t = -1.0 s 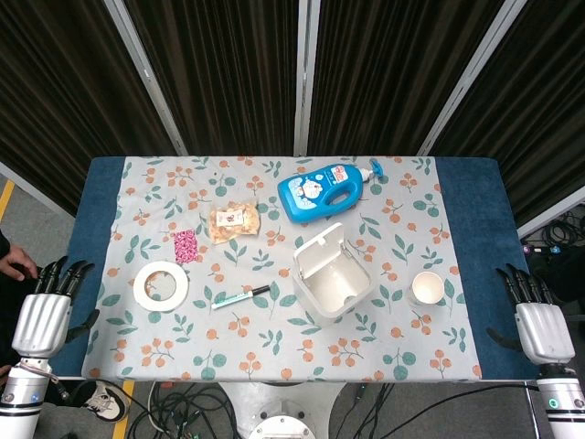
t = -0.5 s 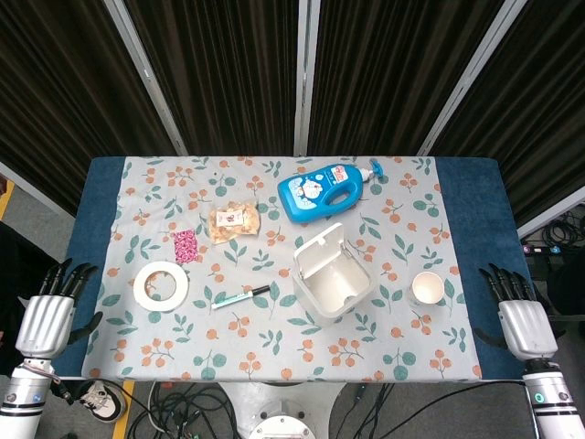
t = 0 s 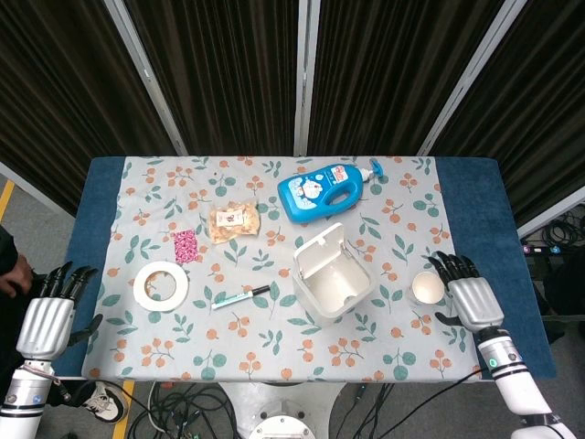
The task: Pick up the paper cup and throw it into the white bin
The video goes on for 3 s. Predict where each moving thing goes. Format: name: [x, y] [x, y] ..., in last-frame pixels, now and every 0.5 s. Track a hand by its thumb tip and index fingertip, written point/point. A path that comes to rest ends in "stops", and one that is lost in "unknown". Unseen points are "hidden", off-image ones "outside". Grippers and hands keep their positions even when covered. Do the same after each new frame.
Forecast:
white paper cup: [426, 289] [426, 289] [425, 287] [423, 264] [362, 267] [333, 287] [327, 284]
right robot hand: [436, 314]/[429, 258] [419, 304]/[409, 259] [422, 298]/[412, 268] [420, 277]/[410, 247] [360, 281]/[345, 253] [351, 296]/[330, 239] [435, 294]/[431, 234]

